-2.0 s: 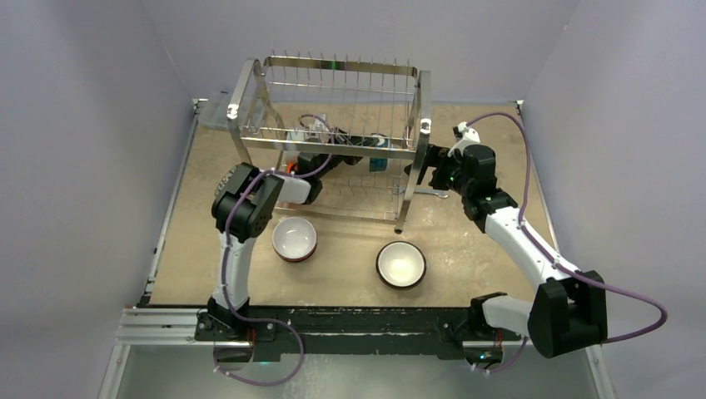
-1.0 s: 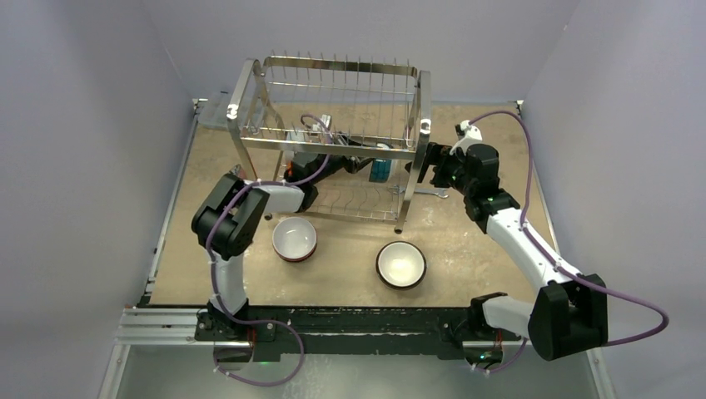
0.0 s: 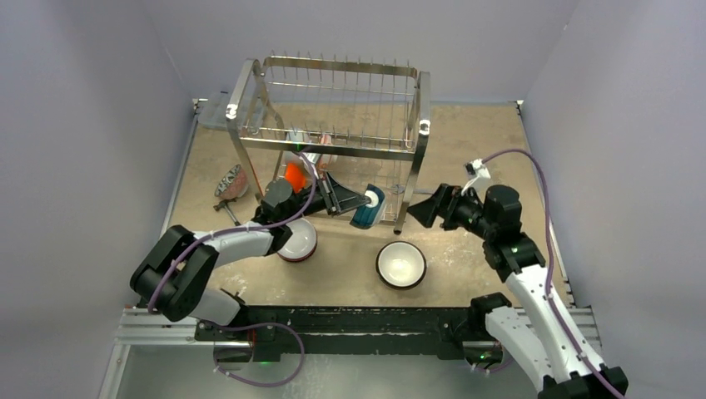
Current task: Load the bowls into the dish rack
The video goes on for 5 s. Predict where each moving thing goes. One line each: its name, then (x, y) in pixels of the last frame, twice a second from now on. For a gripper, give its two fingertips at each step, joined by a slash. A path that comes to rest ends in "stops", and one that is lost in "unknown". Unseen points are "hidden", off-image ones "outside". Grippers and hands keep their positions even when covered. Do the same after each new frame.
metal dish rack: (331, 140) (331, 140) (344, 129) (344, 129) (343, 129) (340, 131) stops
teal bowl: (368, 207) (366, 205) (363, 196) (361, 189) (358, 183) (356, 181) (357, 182) (356, 179) (353, 168) (349, 156) hidden
robot's left gripper: (370, 198)/(370, 198) (366, 197)/(366, 197) (361, 188)/(361, 188) (356, 178)/(356, 177) (355, 171)/(355, 171) (355, 168)/(355, 168) (348, 177)/(355, 167) (319, 188)/(335, 182) (280, 182)/(307, 183) (274, 209)/(299, 208) (274, 214)/(298, 212)
robot's right gripper: (408, 208)/(429, 207) (382, 210)/(390, 209) (384, 171)/(406, 176) (365, 196)/(387, 191) (338, 193)/(367, 186) (342, 189)/(364, 184) (350, 198)/(372, 194) (346, 188)/(368, 187) (342, 176)/(365, 175) (339, 164)/(361, 162) (331, 151)/(353, 147)

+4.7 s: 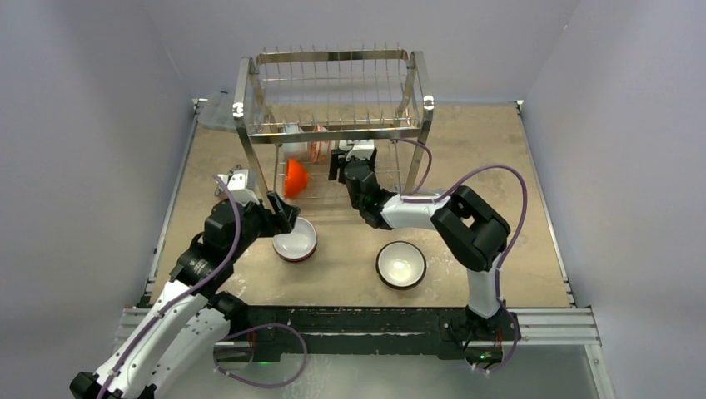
metal dish rack: (333, 132) (338, 127) (342, 122) stops
teal bowl: (347, 150) hidden hidden hidden hidden hidden (345, 133) stops
robot's left gripper: (273, 210)/(298, 208) (275, 216)/(298, 213) (275, 216)/(298, 213) (276, 219)/(300, 217) (277, 221)/(300, 218) (277, 221)/(300, 218) (277, 221)/(299, 218) (272, 222)/(296, 219) (267, 228)/(290, 220) (260, 237)/(283, 226) (237, 223)/(264, 202)
robot's right gripper: (334, 157)/(357, 155) (338, 149)/(360, 145) (343, 147)/(364, 142) (338, 144)/(359, 137) (339, 143)/(359, 134) (337, 145)/(357, 136) (342, 144)/(369, 134) (341, 151)/(370, 144) (329, 170)/(353, 164) (331, 187)/(351, 181) (335, 198)/(353, 190)

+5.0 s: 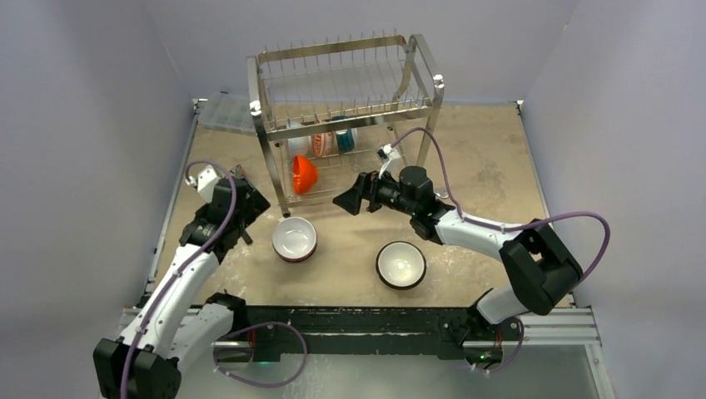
pink bowl with black floral inside: (232, 183) (232, 183) (232, 183) (229, 183) (243, 197) (267, 211) (281, 204) (288, 198) (293, 192) (292, 188) (293, 187)
robot's left gripper: (234, 221)/(261, 200) (216, 191)/(240, 170) (228, 176)/(250, 171) (245, 181)/(246, 181) (246, 180)/(247, 180) (286, 222)/(287, 222) (291, 218)/(292, 219) (302, 214)/(303, 215) (306, 211)/(306, 213) stops
robot's right gripper: (335, 198)/(353, 191) (337, 202)/(355, 193) (338, 205)/(356, 196) (339, 203)/(358, 193) (345, 195)/(363, 182) (346, 196)/(361, 191) (326, 213)/(338, 214) (307, 203)/(317, 204) (297, 198)/(309, 202) (293, 198)/(305, 202) (292, 196)/(303, 200)

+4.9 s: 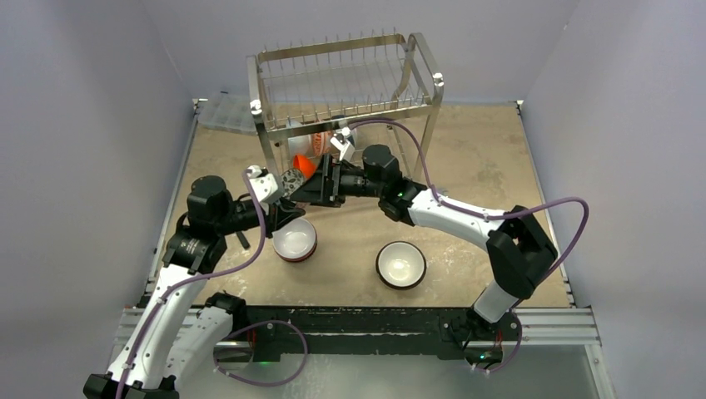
pink bowl with black floral inside: (293, 186) (293, 188) (317, 200) (338, 218) (341, 226) (340, 228) (342, 228) (344, 215) (345, 204) (349, 202) (354, 190)
robot's left gripper: (305, 208)/(306, 210) (306, 205)/(307, 207) (304, 193)/(313, 212) (300, 193)/(313, 206) (301, 199)/(315, 211) (342, 236)/(348, 253) (346, 247)/(346, 248) (349, 233)/(350, 235) (359, 232)/(359, 234) (355, 221)/(361, 236) (325, 194)/(350, 222)
robot's right gripper: (291, 197)/(304, 201) (291, 195)/(302, 199) (327, 198)/(339, 203) (346, 193)/(346, 193) (352, 194)/(357, 194) (366, 201)/(386, 204) (373, 202)/(392, 205) (367, 206)/(384, 209) (343, 215)/(355, 219) (345, 214)/(354, 217) (353, 197)/(366, 199)

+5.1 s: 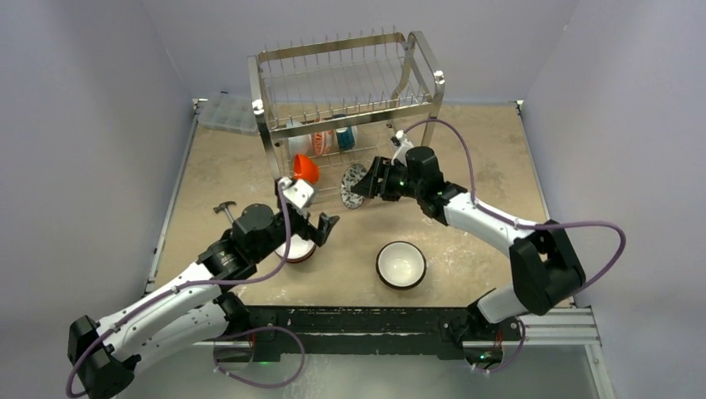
pink bowl with black floral inside: (355, 186) (362, 158) (373, 147) hidden hidden hidden hidden hidden (370, 127) stops
robot's left gripper: (310, 192)/(338, 215) (274, 196)/(305, 207) (263, 199)/(292, 205) (265, 201)/(294, 207) (267, 201)/(295, 208) (267, 201)/(295, 208) (267, 202)/(295, 208) (266, 202)/(294, 208) (266, 210)/(290, 211) (273, 228)/(284, 224) (283, 237)/(285, 237)
robot's right gripper: (352, 189)/(367, 190) (357, 161)/(376, 161) (368, 152)/(388, 152) (367, 135)/(388, 134) (363, 131)/(383, 128) (361, 130)/(381, 126) (361, 132)/(389, 126) (363, 142)/(392, 137) (355, 169)/(384, 165) (355, 195)/(379, 192) (354, 196)/(377, 193)

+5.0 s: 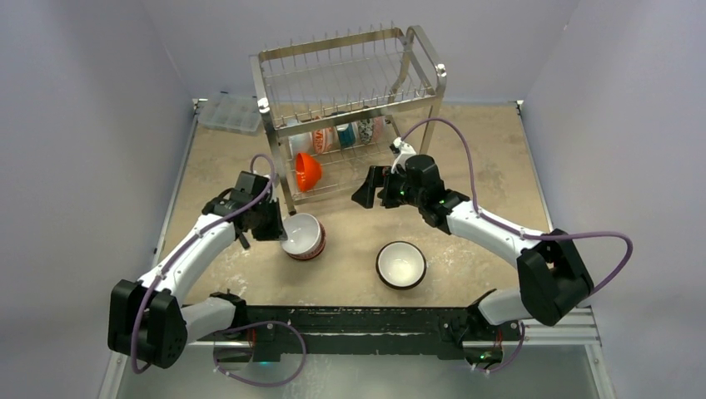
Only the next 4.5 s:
plain white bowl: (300, 234) (304, 225) (308, 216) (316, 213) (318, 212) (336, 201) (345, 185) (345, 166) (348, 155) (336, 159)
robot's left gripper: (284, 237)/(286, 236) (281, 227)/(283, 227) (288, 216)/(290, 216) (307, 211)/(308, 211) (307, 209)/(309, 209) (300, 209)/(318, 210) (277, 205)/(295, 200) (251, 199)/(275, 195) stops
robot's right gripper: (354, 196)/(377, 193) (349, 196)/(370, 192) (341, 206)/(354, 204) (326, 221)/(331, 219) (325, 219)/(327, 220) (336, 214)/(342, 216) (348, 197)/(356, 197) (344, 175)/(356, 174) (344, 163)/(359, 161) (332, 168)/(348, 162)

